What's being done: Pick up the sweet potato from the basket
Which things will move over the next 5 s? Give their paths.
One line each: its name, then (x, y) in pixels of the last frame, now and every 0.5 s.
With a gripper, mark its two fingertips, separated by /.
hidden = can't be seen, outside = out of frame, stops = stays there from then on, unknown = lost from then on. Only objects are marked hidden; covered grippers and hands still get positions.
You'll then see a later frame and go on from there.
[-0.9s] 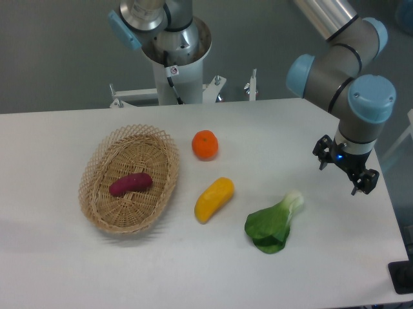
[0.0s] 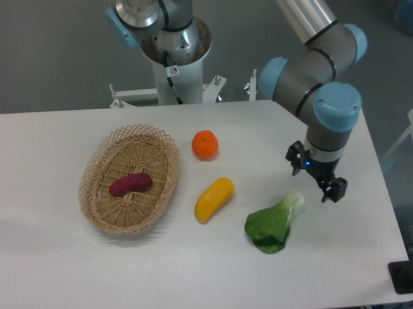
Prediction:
purple sweet potato: (130, 183) (130, 183) (130, 183) (130, 183) (130, 183) (130, 183) (130, 183) (137, 188) (145, 191) (170, 198) (214, 191)
gripper: (325, 202)/(296, 177) (293, 211)/(266, 186) (239, 226)/(212, 201) (175, 210)/(152, 185) (148, 203)/(129, 177) (140, 197)/(122, 171) (140, 197)/(123, 174) (137, 193)/(135, 191) (142, 194)/(142, 194) (171, 202)/(170, 201) (215, 199)/(214, 198)

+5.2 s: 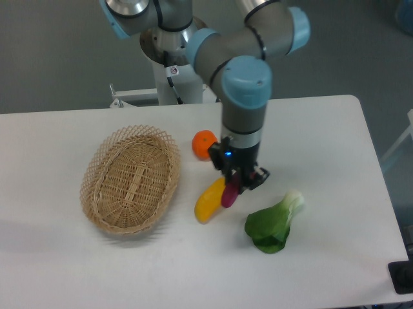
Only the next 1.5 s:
purple sweet potato: (234, 188) (274, 186) (314, 185) (336, 184)
gripper: (232, 190)/(231, 189) (278, 169)/(276, 169) (328, 178)/(326, 178) (341, 191)/(339, 189)

